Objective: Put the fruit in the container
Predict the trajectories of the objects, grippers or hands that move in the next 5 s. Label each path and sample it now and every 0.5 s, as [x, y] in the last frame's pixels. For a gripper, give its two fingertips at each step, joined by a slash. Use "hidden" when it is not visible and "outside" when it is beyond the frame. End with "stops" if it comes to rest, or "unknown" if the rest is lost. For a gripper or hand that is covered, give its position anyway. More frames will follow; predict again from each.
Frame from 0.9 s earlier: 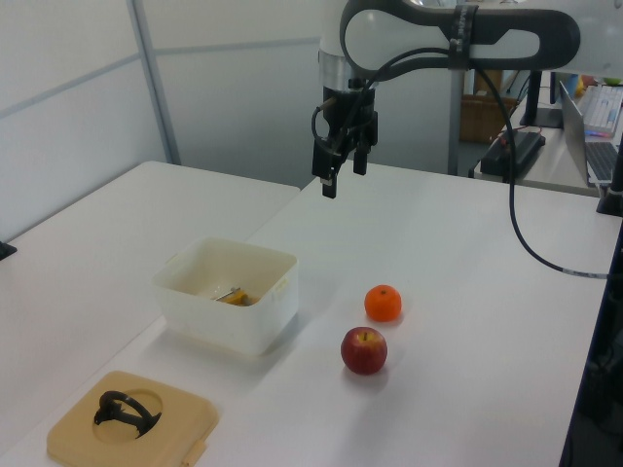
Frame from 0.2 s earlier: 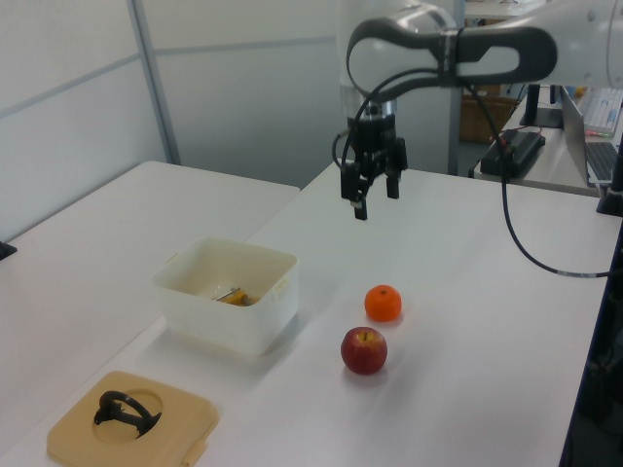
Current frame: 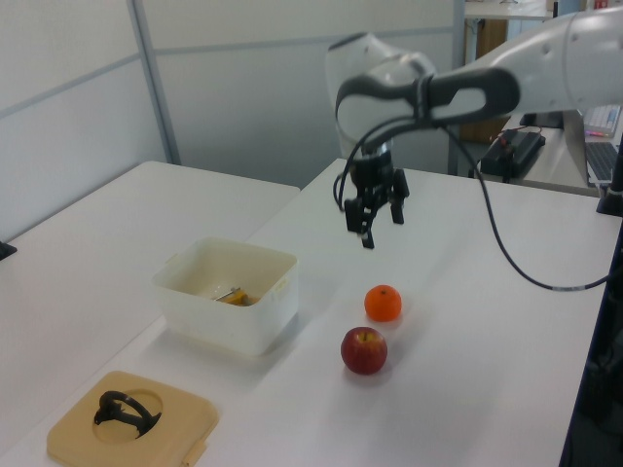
orange: [383, 304] [383, 304] [383, 303] [380, 299] [369, 258] [296, 226] [269, 271] [249, 297] stops
gripper: [398, 224]/[370, 247] [399, 261]/[375, 286] [403, 282]/[381, 309] [396, 287]/[380, 306] [385, 248]/[367, 265] [317, 213]/[300, 231] [267, 242]/[249, 263] [325, 245]/[305, 274] [356, 299]/[344, 331] [365, 319]/[359, 352] [370, 331]/[366, 365]

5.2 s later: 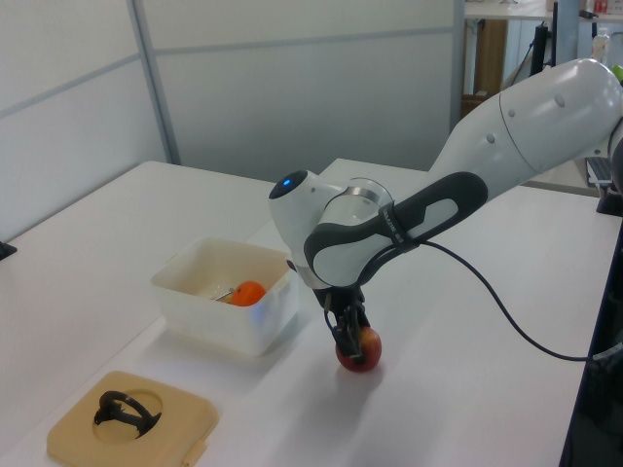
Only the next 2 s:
red apple: [358, 348] [311, 256] [261, 227] [263, 266] [273, 273]
gripper: [364, 330]/[360, 361] [320, 239]/[310, 268] [268, 209]/[245, 231] [270, 222]/[238, 243] [340, 209]/[309, 235]

